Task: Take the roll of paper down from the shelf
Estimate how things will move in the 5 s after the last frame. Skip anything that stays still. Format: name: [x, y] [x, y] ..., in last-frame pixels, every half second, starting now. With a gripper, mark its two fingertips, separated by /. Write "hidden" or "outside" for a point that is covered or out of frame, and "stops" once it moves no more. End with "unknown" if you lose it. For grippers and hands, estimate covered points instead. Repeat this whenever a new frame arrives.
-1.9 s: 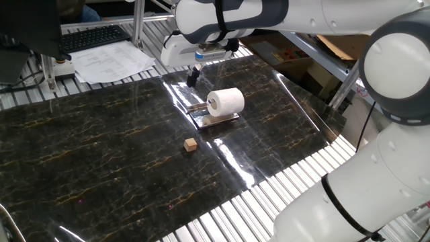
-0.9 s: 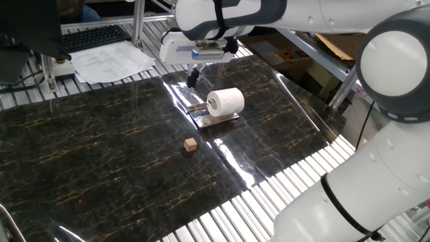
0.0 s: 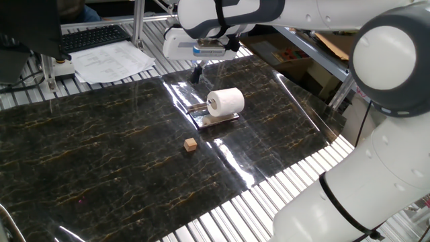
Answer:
gripper: [195, 82]/[195, 82] [196, 80]/[196, 80] [196, 80]/[196, 80] [196, 80]/[196, 80] [195, 81]/[195, 81] [195, 81]/[195, 81] [195, 81]/[195, 81] [197, 82]/[197, 82] [200, 81]/[200, 81] [203, 80]/[203, 80] [209, 77]/[209, 77]

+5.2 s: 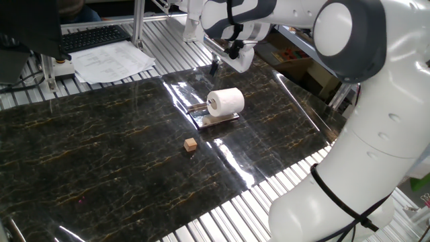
gripper: [213, 75]/[213, 75] [216, 75]/[216, 75] [221, 76]/[221, 76] [222, 77]/[222, 77] [223, 78]/[223, 78] [223, 78]/[223, 78] [229, 83]/[229, 83] [231, 85]/[231, 85] [231, 89]/[231, 89] [230, 90]/[230, 90] [229, 92]/[229, 92]

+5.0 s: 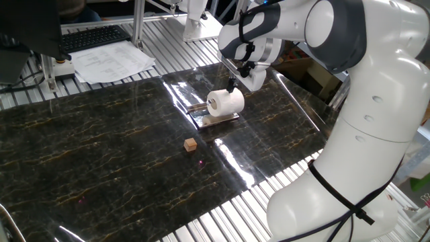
gripper: [229, 92]/[229, 92] [229, 93]/[229, 93] [229, 93]/[229, 93] [229, 93]/[229, 93] [229, 93]/[229, 93] [236, 100]/[222, 86] [235, 103]/[221, 89] [234, 105]/[221, 90] stops

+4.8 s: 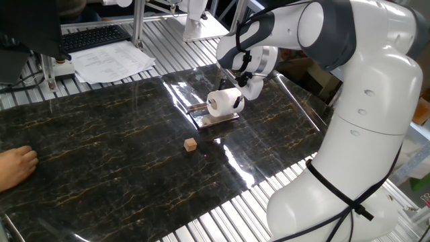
white toilet paper roll: [226, 102] [226, 102] [226, 102] [225, 101] [224, 101] [223, 101] [219, 102] [214, 104] [211, 104] stops
gripper: [234, 107]/[221, 93] [234, 107]/[221, 93] [234, 107]/[221, 93] [231, 104]/[223, 94] [230, 103]/[221, 93] [229, 103]/[220, 93] [224, 105]/[215, 94] [220, 106]/[212, 95] [216, 107]/[207, 96] stops

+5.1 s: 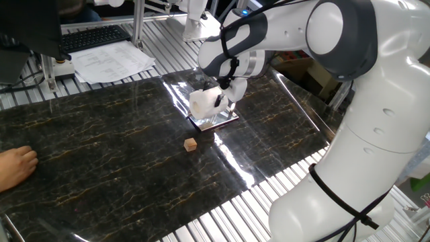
white toilet paper roll: [208, 103] [208, 103] [205, 106] [200, 110] [195, 112] [189, 116] [183, 118] stops
gripper: [215, 105]/[205, 95] [216, 105]/[205, 95] [212, 106]/[201, 97] [208, 111]/[197, 101] [202, 117]/[191, 106] [197, 121]/[187, 109] [192, 120]/[181, 109] [193, 119]/[179, 109] [193, 117]/[178, 110] stops

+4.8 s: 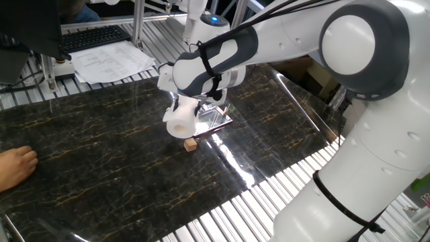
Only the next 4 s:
white toilet paper roll: [183, 118] [183, 117] [183, 117] [184, 117] [184, 117] [184, 117] [173, 121] [162, 126] [153, 129]

